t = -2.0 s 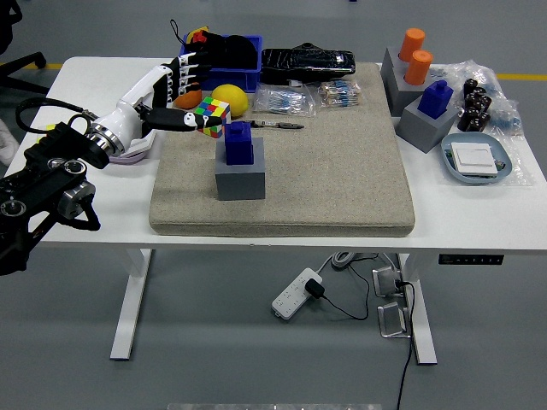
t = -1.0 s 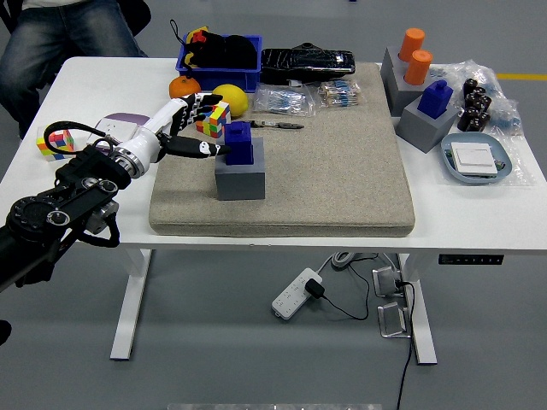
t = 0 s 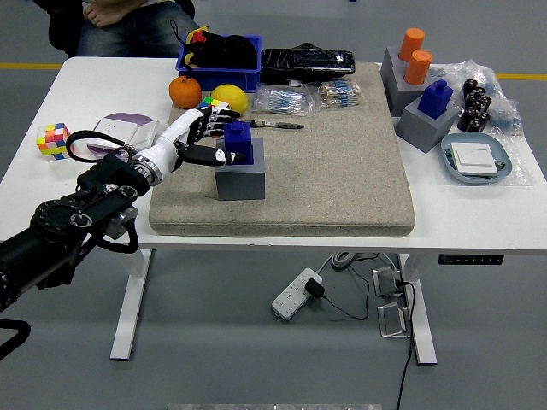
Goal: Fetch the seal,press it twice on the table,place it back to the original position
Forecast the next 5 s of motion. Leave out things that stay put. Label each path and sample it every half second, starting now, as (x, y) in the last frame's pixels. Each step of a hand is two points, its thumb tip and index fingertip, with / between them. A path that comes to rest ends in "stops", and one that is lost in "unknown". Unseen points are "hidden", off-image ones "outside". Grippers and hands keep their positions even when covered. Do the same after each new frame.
blue square seal: (238, 143) (238, 144) (237, 141) (241, 134) (233, 107) (178, 115) (171, 145) (183, 166) (182, 172) (185, 184) (185, 187)
left robot hand: (245, 157)/(239, 114) (246, 153)/(242, 115) (245, 145)/(239, 114) (249, 135)/(240, 105) (240, 109)/(229, 77) (185, 116)/(175, 88) (179, 145)/(169, 118) (191, 166)/(182, 141) (190, 172)/(179, 147) (193, 184)/(183, 159) (194, 189)/(184, 164)

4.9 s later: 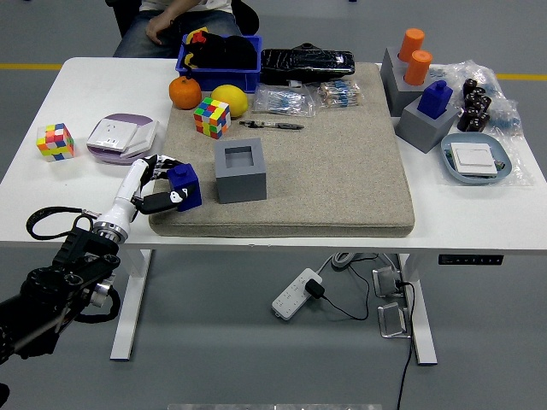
blue square seal: (185, 187) (185, 187) (179, 150) (216, 120) (235, 125) (245, 137) (249, 143) (243, 143) (245, 145) (245, 146) (239, 147)
left robot hand: (194, 189)/(184, 164) (194, 188)/(184, 164) (189, 152)/(178, 126) (224, 124)/(215, 92) (244, 130)/(237, 97) (255, 143)/(250, 111) (250, 151)/(256, 118) (245, 151)/(250, 120) (247, 152)/(252, 121) (248, 154)/(254, 120) (245, 162)/(246, 111)

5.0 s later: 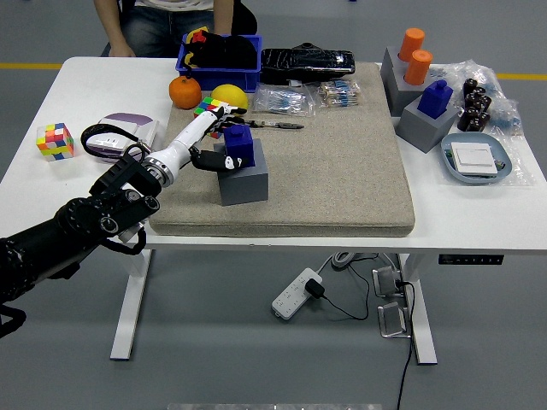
left robot hand: (245, 162)/(246, 111) (252, 167)/(242, 103) (201, 119)/(179, 71) (126, 77)/(96, 40) (60, 59)/(28, 24) outside outside outside outside outside outside

